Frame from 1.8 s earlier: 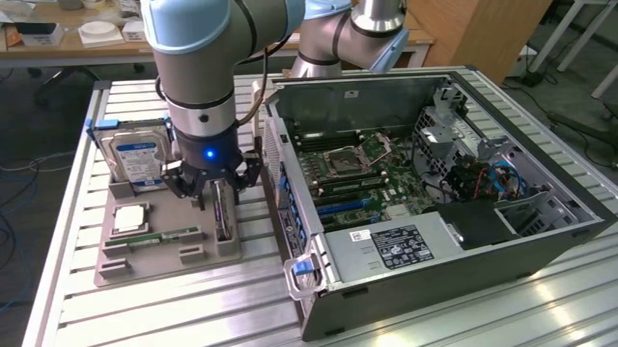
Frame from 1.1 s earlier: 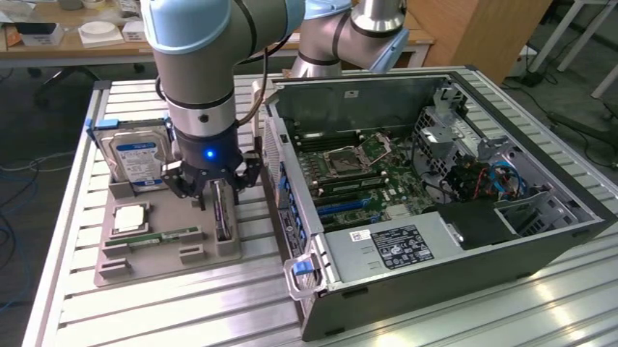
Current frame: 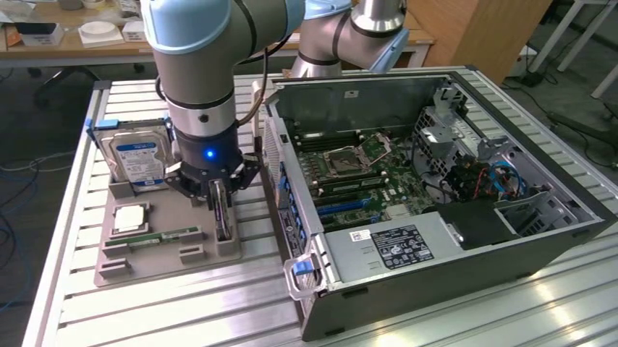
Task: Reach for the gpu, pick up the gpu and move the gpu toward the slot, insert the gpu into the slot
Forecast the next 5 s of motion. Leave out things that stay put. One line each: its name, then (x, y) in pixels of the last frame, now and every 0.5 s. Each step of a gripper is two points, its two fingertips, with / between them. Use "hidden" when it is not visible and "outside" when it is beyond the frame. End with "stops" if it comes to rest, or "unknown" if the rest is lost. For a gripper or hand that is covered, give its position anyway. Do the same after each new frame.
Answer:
graphics card: (220, 204) (220, 204) (220, 204) (220, 204) (220, 204) (220, 204) (220, 203) (219, 199) (218, 195) (217, 189) (216, 183)
gripper: (228, 205)/(212, 207) (228, 205)/(212, 207) (228, 205)/(211, 207) (227, 205)/(212, 207) (225, 205)/(215, 207) (225, 205)/(215, 207) (225, 205)/(215, 207) (224, 201)/(214, 203) (223, 196)/(213, 198) (223, 190)/(212, 192) (222, 185)/(211, 186)

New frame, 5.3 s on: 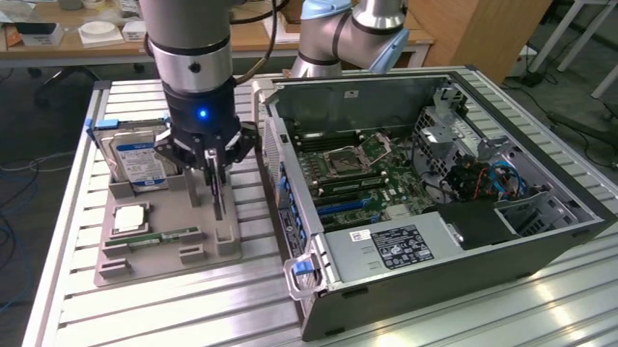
graphics card: (215, 179) (214, 173) (213, 164) (211, 152) (209, 140) (208, 128) (206, 115) (208, 111) (217, 108) (234, 107) (248, 107)
gripper: (221, 181)/(210, 183) (220, 175)/(209, 176) (219, 167)/(208, 169) (218, 157)/(206, 158) (216, 145)/(204, 147) (215, 132)/(202, 134) (213, 119)/(199, 120) (213, 116)/(199, 117) (224, 115)/(210, 116) (241, 114)/(228, 115) (256, 113)/(244, 114)

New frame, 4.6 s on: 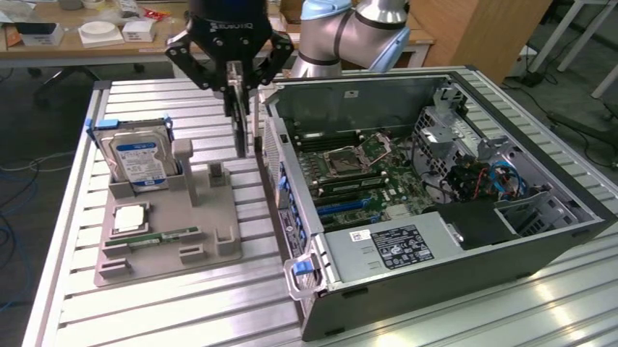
graphics card: (238, 107) (251, 106) (264, 106) (278, 105) (290, 105) (297, 105) (304, 104) (317, 104) (330, 104) (343, 104) (356, 104)
gripper: (244, 113)/(231, 115) (259, 112)/(247, 114) (275, 111)/(263, 112) (286, 111)/(274, 112) (293, 113)/(281, 114) (298, 114)/(287, 115) (307, 113)/(296, 115) (320, 113)/(309, 114) (335, 112)/(324, 113) (348, 111)/(337, 112) (362, 110)/(351, 111)

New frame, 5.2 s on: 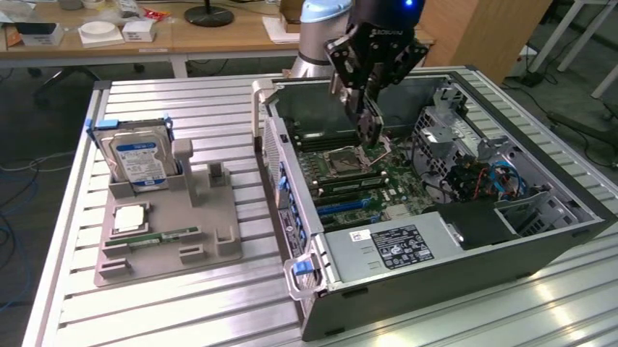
graphics card: (361, 104) (373, 104) (383, 103) (393, 103) (400, 102) stops
gripper: (367, 109)/(357, 110) (379, 108)/(369, 109) (389, 107)/(379, 108) (399, 107)/(390, 107) (409, 106)/(400, 107) stops

